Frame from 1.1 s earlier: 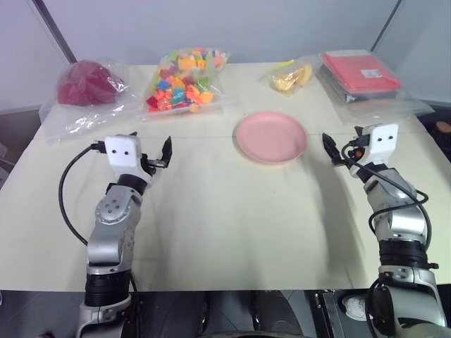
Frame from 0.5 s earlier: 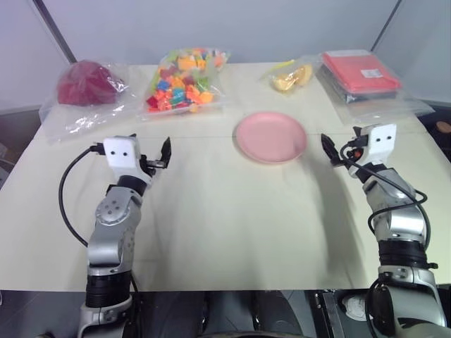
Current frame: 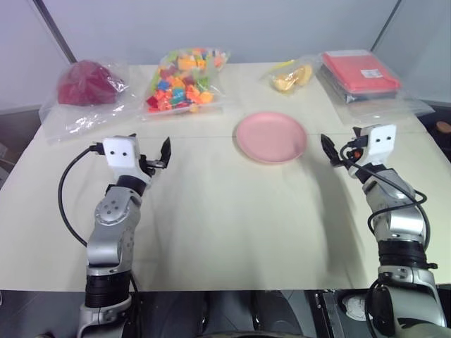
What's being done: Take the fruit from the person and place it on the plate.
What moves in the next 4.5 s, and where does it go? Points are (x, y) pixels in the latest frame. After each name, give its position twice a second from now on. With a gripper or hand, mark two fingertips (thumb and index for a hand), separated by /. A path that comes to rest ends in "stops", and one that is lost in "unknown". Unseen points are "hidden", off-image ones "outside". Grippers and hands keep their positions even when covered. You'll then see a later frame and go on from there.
yellow-orange fruit: hidden (450, 93) (374, 85) (249, 72) (246, 72) (243, 75) (238, 77) (250, 93) (262, 108) (264, 127)
left gripper: (135, 133)/(169, 137) (135, 133)/(169, 137) (135, 133)/(169, 136) (135, 132)/(168, 136) (158, 114)/(191, 121) (188, 92)/(219, 102) (219, 75)/(247, 87) (235, 89)/(262, 102) (251, 104)/(276, 117) (256, 111)/(284, 125)
right gripper: (321, 134)/(353, 127) (321, 134)/(353, 128) (321, 135)/(352, 128) (321, 136)/(352, 129) (308, 138)/(337, 127) (296, 141)/(322, 125) (287, 144)/(311, 125) (288, 145)/(313, 127) (290, 147)/(315, 129) (290, 149)/(316, 132)
human hand: outside (434, 76)/(443, 80) (365, 65)/(372, 71) (251, 48)/(255, 55) (248, 47)/(252, 55) (245, 50)/(249, 57) (238, 54)/(244, 61) outside outside outside

